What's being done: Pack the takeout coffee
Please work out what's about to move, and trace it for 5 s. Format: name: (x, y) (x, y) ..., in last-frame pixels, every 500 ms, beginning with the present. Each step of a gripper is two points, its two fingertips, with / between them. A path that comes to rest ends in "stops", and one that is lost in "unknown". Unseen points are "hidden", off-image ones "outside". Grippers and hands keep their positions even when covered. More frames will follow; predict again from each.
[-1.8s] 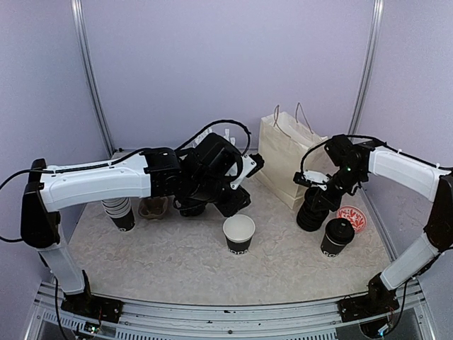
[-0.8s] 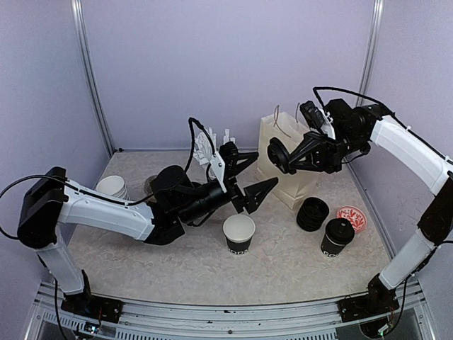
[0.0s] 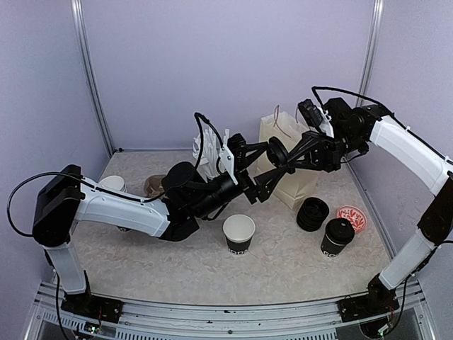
black plastic lid: (277, 154) (276, 162) (242, 161) (208, 180) (186, 197) (202, 220) (216, 235) (221, 239) (227, 236) (226, 242) (227, 245)
black paper coffee cup: (239, 234) (239, 234) (239, 234) (239, 234) (229, 244) (226, 249) stops
robot's left gripper: (267, 145)/(286, 167) (266, 154)/(283, 174) (229, 150)/(246, 166) (192, 176)/(208, 189) (176, 187)/(192, 200) (196, 211)/(209, 226) (212, 223)/(224, 239) (217, 226)/(229, 242) (223, 223)/(235, 238) (222, 228)/(234, 245) (223, 233)/(235, 249)
robot's right gripper: (287, 164)/(286, 163) (288, 175)/(279, 168) (278, 214)/(276, 203) (261, 240)/(258, 224) (246, 257)/(240, 243) (256, 256)/(250, 241) (267, 233)/(264, 217) stops

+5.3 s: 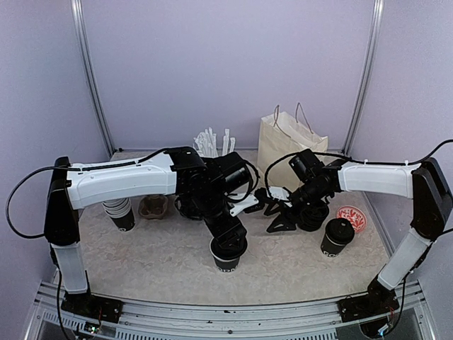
robot's left gripper: (228, 233)/(239, 249) (229, 230)/(241, 247) (223, 229)/(236, 247) (225, 232)/(237, 249) (226, 231)/(238, 249) (223, 232)/(236, 250) (224, 233)/(236, 251) (223, 230)/(237, 251) (205, 214)/(227, 238) (189, 217)/(203, 219) (199, 231)/(209, 230)
robot's right gripper: (269, 230)/(266, 215) (268, 231)/(266, 215) (268, 231)/(266, 215) (268, 231)/(266, 215) (269, 231)/(266, 215) (269, 232)/(266, 216) (269, 232)/(266, 216) (269, 233)/(266, 217) (264, 223)/(261, 209) (248, 230)/(247, 225) (241, 237)/(241, 234)

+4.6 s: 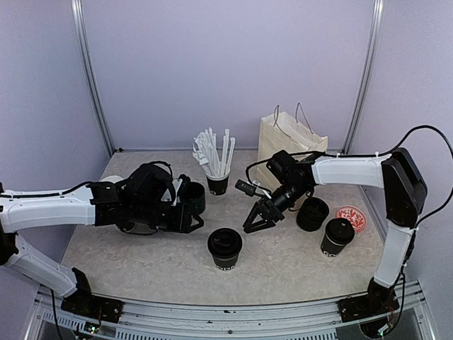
black plastic lid: (225, 242) (225, 242) (224, 242) (223, 243) (222, 243) (218, 245) (211, 246) (210, 246) (211, 245) stops
black paper coffee cup: (225, 251) (225, 251) (224, 251) (223, 251) (223, 251) (219, 254) (212, 254) (211, 254) (212, 253) stops
robot's left gripper: (191, 223)/(202, 223) (201, 233)/(210, 232) (203, 237)/(212, 237) (205, 236)/(213, 236) (203, 226)/(215, 228) (192, 219)/(208, 222) (179, 232)/(196, 232) (179, 255)/(193, 254) (185, 255)/(198, 254) stops
robot's right gripper: (246, 231)/(245, 228) (241, 237)/(240, 235) (240, 239)/(239, 238) (237, 239)/(238, 239) (240, 242)/(239, 241) (240, 265)/(236, 261) (234, 273)/(229, 268) (236, 236)/(235, 232) (230, 236)/(231, 232) (227, 237)/(227, 234) (228, 238)/(229, 235)

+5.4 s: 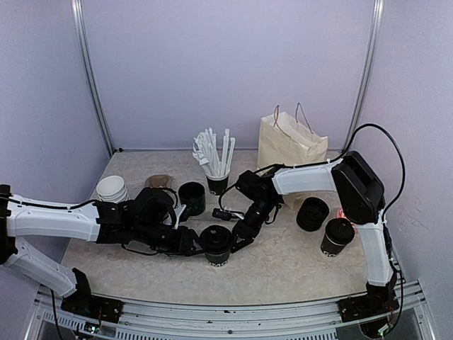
black plastic lid: (216, 238) (217, 236) (217, 235) (217, 235) (217, 235) (217, 235) (217, 230) (230, 205) (240, 187) stops
black paper coffee cup: (217, 247) (217, 245) (217, 244) (217, 244) (217, 244) (217, 244) (217, 240) (230, 215) (240, 197) stops
robot's left gripper: (194, 252)/(204, 252) (196, 224)/(214, 230) (188, 166)/(218, 183) (157, 130)/(182, 136) (151, 136)/(173, 141) stops
robot's right gripper: (231, 252)/(234, 247) (237, 239)/(241, 231) (255, 188)/(256, 164) (230, 227)/(224, 199) (221, 244)/(213, 217) (219, 247)/(213, 223) (219, 238)/(215, 218) (234, 192)/(239, 177) (235, 194)/(245, 176) (237, 166)/(244, 147) (247, 74)/(260, 76)

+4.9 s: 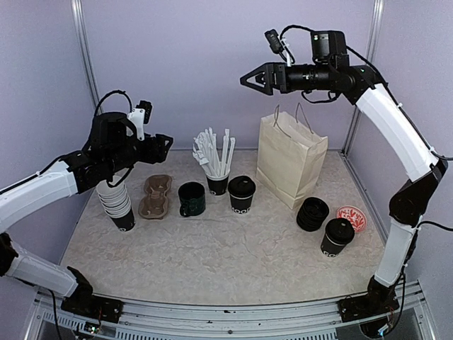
cream paper bag: (291, 159) (291, 159) (291, 159) (291, 159) (292, 159) (296, 148) (300, 137) (307, 137) (294, 179) (286, 197) (284, 198)
robot's left gripper: (150, 138)/(172, 140) (161, 148)/(183, 151) (159, 146)/(182, 153) (147, 144)/(171, 152) (148, 149)/(171, 156) (149, 150)/(172, 157) (146, 149)/(168, 155) (146, 144)/(162, 146) (162, 179)/(174, 182) (161, 205)/(162, 205) (159, 213)/(160, 213)
robot's right gripper: (242, 81)/(257, 80) (252, 73)/(261, 82) (280, 90)/(296, 82) (306, 119)/(319, 107) (308, 125)/(314, 121) (312, 127)/(312, 127) (320, 88)/(320, 88) (333, 87)/(333, 87) (315, 136)/(315, 136) (305, 147)/(305, 147) (301, 148)/(301, 148)

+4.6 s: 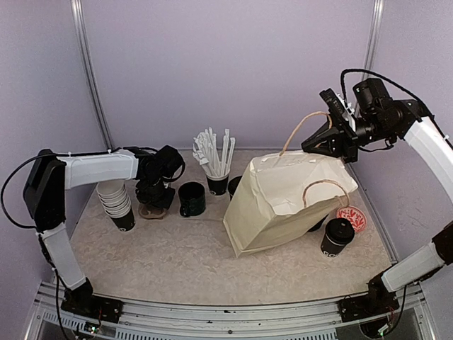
cream paper bag: (286, 201) (283, 196) (282, 196) (280, 198) (281, 201) (281, 200) (279, 201) (278, 204) (277, 205) (276, 206) (275, 208)
brown cardboard cup carrier: (155, 197) (157, 205) (160, 223) (161, 240) (160, 245) (161, 245) (161, 245) (162, 244) (162, 244) (161, 243) (165, 215)
robot's left gripper: (159, 206)/(159, 206) (160, 216)/(160, 216) (169, 241)/(169, 241) (157, 265)/(158, 265) (158, 231)/(173, 235) (155, 238)/(168, 241) (158, 241)/(167, 243) (154, 234)/(167, 235) (156, 243)/(170, 245) (158, 242)/(168, 244) (156, 224)/(166, 226)
robot's right gripper: (303, 148)/(303, 148) (300, 148)/(300, 148) (297, 149)/(297, 149) (294, 151)/(294, 151) (293, 155)/(293, 155) (292, 156)/(292, 156) (291, 158)/(291, 158) (288, 160)/(288, 160) (286, 162)/(286, 162) (284, 164)/(284, 164) (282, 166)/(282, 166)

